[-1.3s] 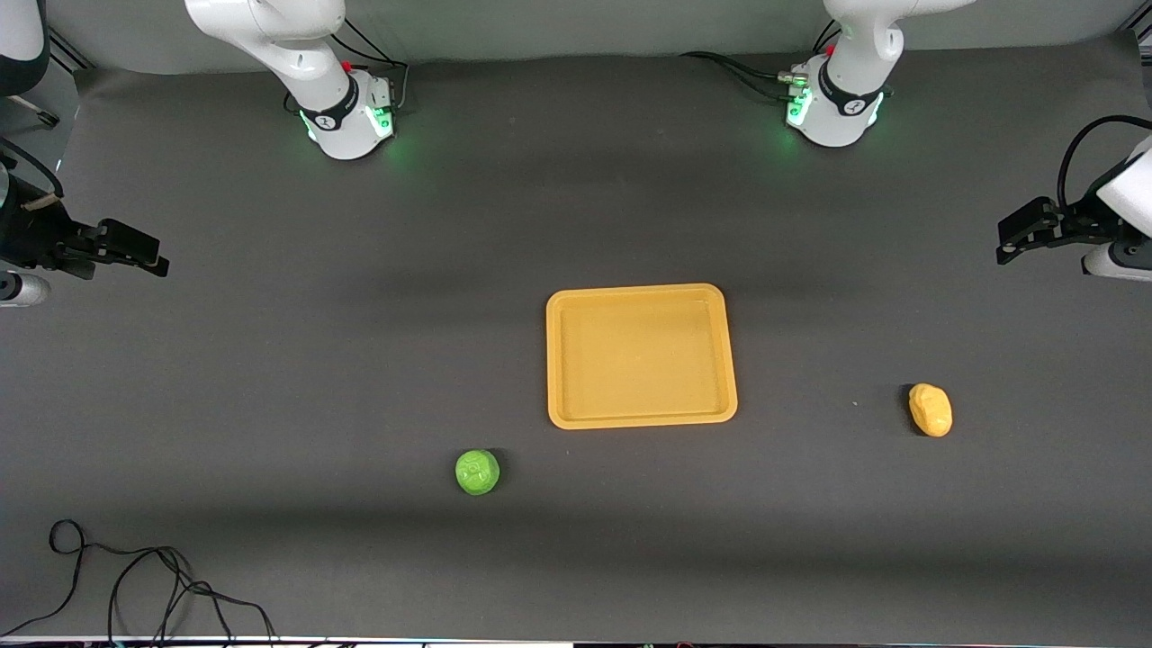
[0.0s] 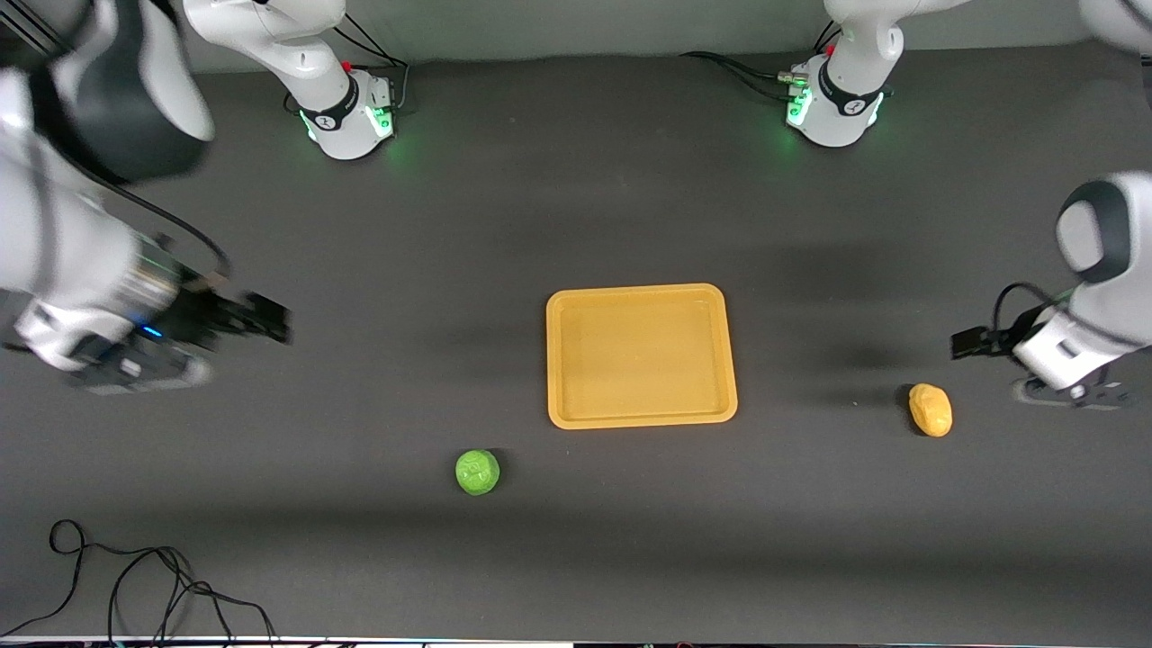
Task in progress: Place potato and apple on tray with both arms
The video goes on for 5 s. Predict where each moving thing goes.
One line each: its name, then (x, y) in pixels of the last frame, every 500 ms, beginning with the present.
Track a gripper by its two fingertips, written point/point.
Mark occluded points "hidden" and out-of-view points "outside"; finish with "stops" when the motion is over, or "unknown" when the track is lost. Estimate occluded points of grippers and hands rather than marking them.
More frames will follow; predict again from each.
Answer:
green apple: (477, 472) (477, 472) (477, 472) (478, 473) (478, 476) (453, 470) (416, 439) (399, 385) (436, 362) (571, 312) (627, 320)
yellow potato: (931, 409) (932, 407) (934, 406) (858, 391) hidden hidden hidden (702, 342) stops
robot's left gripper: (958, 354)/(1018, 357) (917, 390)/(967, 392) (918, 406)/(948, 406) (862, 399)/(896, 396) (717, 353)/(749, 352) (687, 338)/(716, 339) (688, 341)/(721, 342) (718, 355)/(767, 354) (911, 318)/(982, 318) (1015, 301)/(1092, 308) (1008, 297)/(1085, 307)
robot's right gripper: (219, 344)/(285, 338) (391, 391)/(455, 387) (429, 438)/(486, 438) (448, 474)/(498, 474) (454, 475)/(500, 476) (439, 478)/(474, 480) (396, 437)/(438, 439) (378, 385)/(422, 386) (401, 363)/(443, 364) (549, 318)/(589, 321) (611, 313)/(649, 315)

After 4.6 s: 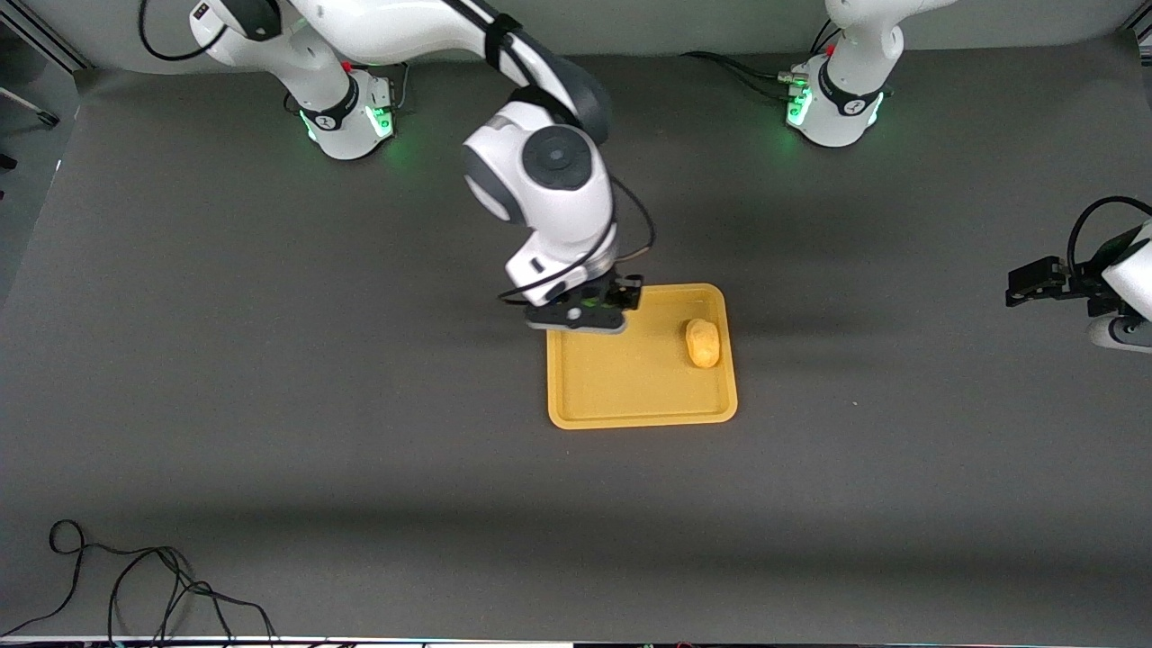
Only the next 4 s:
green apple: (605, 301) (632, 324) (629, 343) stops
robot's left gripper: (1013, 300)/(1089, 308) (1007, 297)/(1085, 307) (1012, 294)/(1090, 303) (1010, 295)/(1088, 304) (994, 296)/(1069, 307) (994, 294)/(1072, 305) (983, 293)/(1060, 305) stops
robot's right gripper: (574, 313)/(614, 316) (612, 323)/(649, 325) (615, 348)/(648, 349) (605, 355)/(655, 357) (520, 314)/(582, 327) (317, 292)/(388, 298) (125, 289)/(193, 292) (85, 285)/(153, 288) (89, 284)/(157, 286)

